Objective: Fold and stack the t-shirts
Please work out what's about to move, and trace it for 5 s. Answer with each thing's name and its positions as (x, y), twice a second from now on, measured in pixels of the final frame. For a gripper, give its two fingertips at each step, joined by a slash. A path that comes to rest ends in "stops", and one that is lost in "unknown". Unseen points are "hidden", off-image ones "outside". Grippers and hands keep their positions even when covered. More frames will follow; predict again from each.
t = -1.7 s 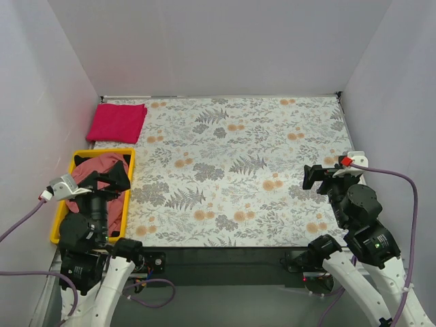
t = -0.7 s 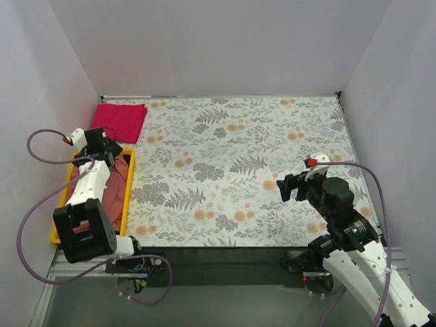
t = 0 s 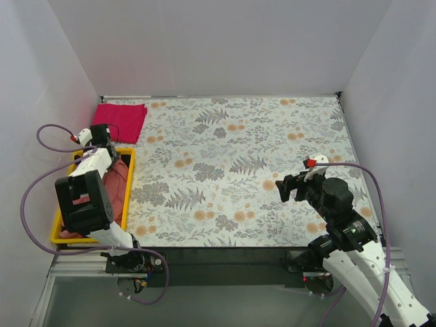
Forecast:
salmon pink t-shirt: (95, 196) (174, 125) (240, 150) (271, 182) (271, 182) (266, 181) (255, 178) (245, 179) (238, 180) (240, 173) (244, 167)
robot's left gripper: (110, 163)/(111, 161) (169, 91)/(171, 90) (244, 93)/(248, 92) (194, 160)/(212, 156) (250, 163)/(266, 173) (256, 155)/(269, 168) (250, 155)/(251, 156) (209, 145)/(211, 145) (203, 159)/(205, 160) (208, 153)/(209, 153) (198, 154)/(200, 154)
robot's right gripper: (276, 181)/(298, 173) (276, 180)/(299, 172) (282, 178)/(305, 171) (279, 177)/(302, 172) (292, 187)/(315, 192) (293, 195)/(313, 203) (294, 192)/(312, 201) (292, 187)/(308, 195) (285, 185)/(285, 186) (295, 90)/(295, 90) (271, 147)/(285, 146)

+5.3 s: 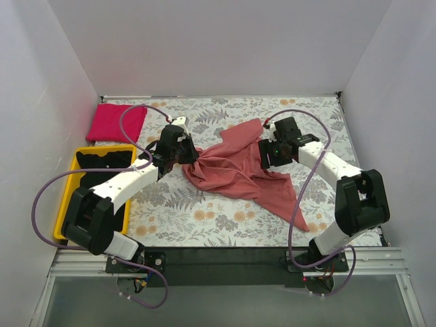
salmon pink t-shirt: (244, 170) (249, 167) (261, 163) (268, 163) (268, 163) (268, 162) (261, 155) (257, 158) (255, 153) (255, 153) (252, 153)
robot's left gripper: (196, 154)/(198, 154) (185, 168)/(187, 167) (168, 169)/(178, 165) (187, 185)/(201, 181) (197, 184)/(210, 182) (198, 183)/(200, 183) (193, 183)/(195, 183) (184, 178)/(185, 178) (183, 179)/(185, 179) (183, 179)/(185, 179) (181, 172)/(183, 171)
robot's right gripper: (262, 167)/(275, 164) (273, 168)/(273, 168) (299, 151)/(308, 153) (247, 159)/(259, 155) (233, 171)/(243, 164) (245, 145)/(245, 145) (255, 108)/(268, 104) (223, 158)/(229, 151) (207, 168)/(211, 163) (207, 167)/(207, 167) (207, 181)/(207, 181)

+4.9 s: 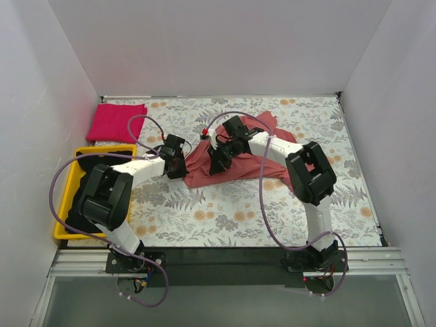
salmon pink t-shirt: (252, 153) (250, 155) (249, 157) (249, 157) (249, 157) (249, 157) (249, 157) (249, 158) (249, 155) (244, 147) (240, 143)
robot's left gripper: (182, 176)/(184, 176) (183, 163)/(185, 163) (181, 140)/(186, 139) (161, 154)/(177, 149) (166, 178)/(182, 174) (168, 176)/(182, 173) (170, 176)/(179, 174) (176, 177)/(178, 177) (174, 182)/(175, 181) (168, 176)/(169, 176) (168, 176)/(169, 175)
robot's right gripper: (209, 175)/(209, 175) (206, 225)/(207, 218) (251, 177)/(265, 170) (278, 176)/(294, 177) (281, 176)/(297, 177) (282, 177)/(298, 178) (283, 177)/(299, 178) (284, 177)/(300, 179) (289, 172)/(303, 176) (278, 141)/(293, 144) (300, 170)/(315, 174)

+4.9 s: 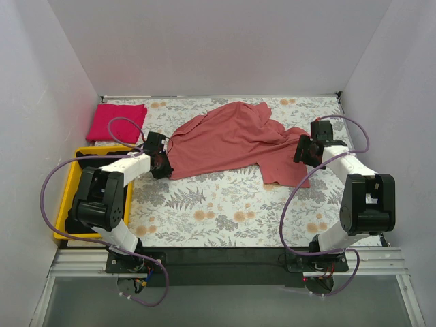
salmon pink t-shirt: (240, 142) (240, 143) (240, 144) (240, 145) (247, 135) (253, 125) (249, 127) (253, 161) (240, 168) (232, 172) (232, 172)
robot's left gripper: (168, 176)/(169, 175) (167, 175)/(168, 174) (167, 175)/(168, 174) (167, 175)/(168, 174) (168, 141)/(170, 140) (151, 110)/(153, 109) (110, 64)/(112, 63) (163, 93)/(165, 92) (169, 124)/(170, 124) (168, 117)/(170, 117) (167, 121)/(169, 120)
robot's right gripper: (298, 161)/(314, 166) (300, 179)/(312, 183) (303, 181)/(311, 184) (306, 182)/(306, 182) (336, 138)/(336, 138) (369, 107)/(369, 107) outside (351, 67)/(351, 67) (308, 112)/(308, 112) stops

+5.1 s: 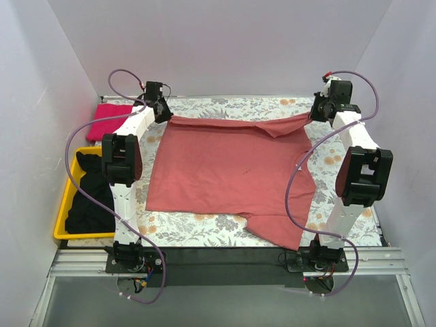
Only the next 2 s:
robot's left gripper: (167, 119)/(169, 119) (166, 127)/(167, 126) (165, 129)/(166, 128) (163, 135)/(165, 134) (164, 148)/(165, 147)
robot's right gripper: (310, 116)/(310, 116) (307, 127)/(307, 127) (308, 129)/(308, 129) (306, 145)/(306, 145) (306, 154)/(306, 154)

